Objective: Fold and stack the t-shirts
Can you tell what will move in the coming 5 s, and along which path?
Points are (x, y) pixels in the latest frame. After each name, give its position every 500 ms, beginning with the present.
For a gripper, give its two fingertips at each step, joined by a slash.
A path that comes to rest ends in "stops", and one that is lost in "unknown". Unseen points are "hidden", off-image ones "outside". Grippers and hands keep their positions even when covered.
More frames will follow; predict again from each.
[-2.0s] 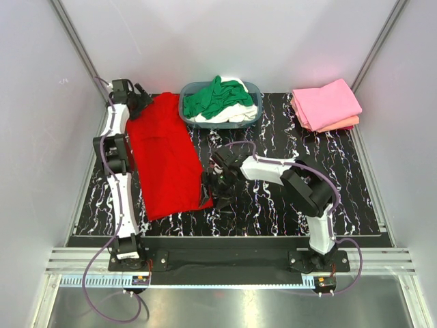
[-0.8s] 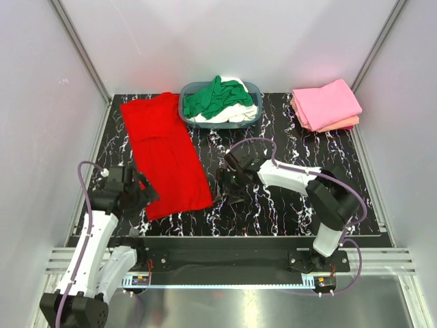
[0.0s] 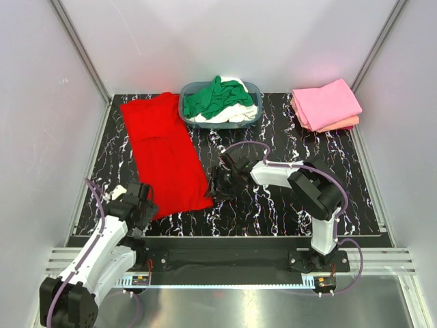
red t-shirt: (166, 157) (166, 157) (168, 157) (171, 159) (170, 154) (168, 149) (167, 147) stops
robot's left gripper: (146, 223)/(155, 212) (147, 219)/(152, 213) (153, 211)/(153, 211) (153, 210)/(153, 210) (154, 200)/(154, 200) (148, 181)/(148, 181) (143, 165)/(143, 165) (143, 160)/(143, 160) (120, 147)/(135, 130) (136, 199)/(150, 181) (140, 203)/(152, 186)
robot's right gripper: (206, 197)/(216, 200) (206, 198)/(211, 200) (210, 200)/(210, 200) (223, 197)/(223, 197) (207, 167)/(207, 167) (202, 151)/(202, 151) (199, 143)/(199, 143) (196, 139)/(197, 140) (199, 117)/(212, 122) (204, 158)/(216, 159) (204, 169)/(211, 171)

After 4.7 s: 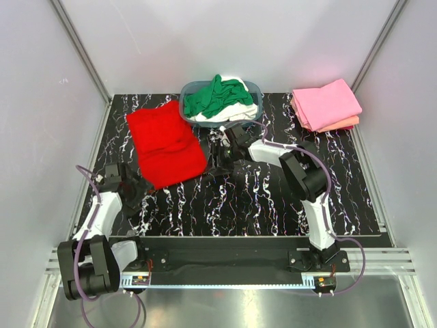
red t-shirt: (167, 146) (167, 146) (172, 153) (181, 164) (190, 178) (193, 186) (194, 181) (192, 177) (188, 168) stops
robot's left gripper: (140, 206)/(153, 189) (142, 198)/(151, 183) (154, 187)/(154, 187) (159, 197)/(159, 197) (164, 219)/(164, 219) (160, 218)/(160, 218) (161, 197)/(161, 197) (156, 179)/(156, 179) (148, 156)/(157, 148) (136, 158)/(151, 146) (154, 158)/(167, 150)
robot's right gripper: (205, 172)/(215, 174) (204, 169)/(209, 170) (206, 169)/(206, 169) (227, 190)/(227, 190) (238, 206)/(238, 206) (242, 206)/(242, 206) (234, 176)/(234, 176) (225, 156)/(225, 156) (207, 128)/(225, 133) (221, 141)/(238, 146) (216, 162)/(228, 166)

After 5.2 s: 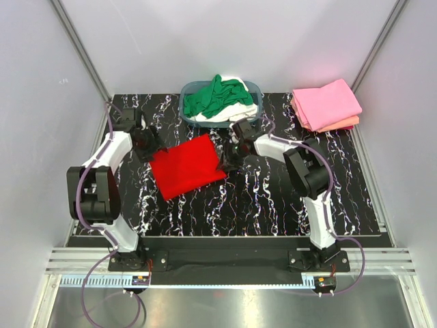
red t-shirt: (187, 166) (185, 176) (185, 178) (184, 179) (206, 170) (249, 156) (292, 126) (301, 105) (303, 97) (305, 93) (308, 89)
robot's left gripper: (155, 159)/(167, 151) (146, 167)/(160, 160) (141, 182)/(156, 176) (140, 180)/(155, 174) (139, 179)/(154, 173) (140, 179)/(154, 173) (142, 180)/(156, 174) stops
robot's right gripper: (218, 170)/(221, 171) (207, 192)/(226, 195) (219, 173)/(234, 178) (210, 174)/(213, 175) (229, 166)/(229, 166) (272, 147)/(272, 147) (305, 111)/(305, 111) (318, 84)/(318, 84) (320, 80)/(320, 80) (327, 71)/(327, 71) (330, 70)/(330, 70)

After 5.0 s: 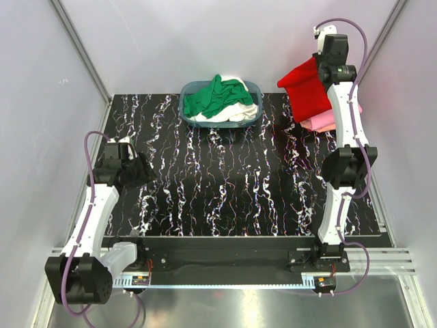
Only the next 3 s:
red t-shirt: (309, 89) (314, 93) (319, 97) (324, 96) (328, 96) stops
robot's left gripper: (143, 182)/(156, 176) (143, 183)/(156, 177) (145, 183)/(158, 178) (145, 184)/(158, 179) (144, 184)/(157, 178) (139, 181)/(157, 174) (135, 175)/(157, 168)
robot's right gripper: (330, 70)/(330, 70) (341, 74)/(341, 74) (342, 82)/(342, 82) (351, 81)/(368, 80) (358, 67)/(381, 72) (278, 84)/(301, 90) (267, 173)/(284, 179)

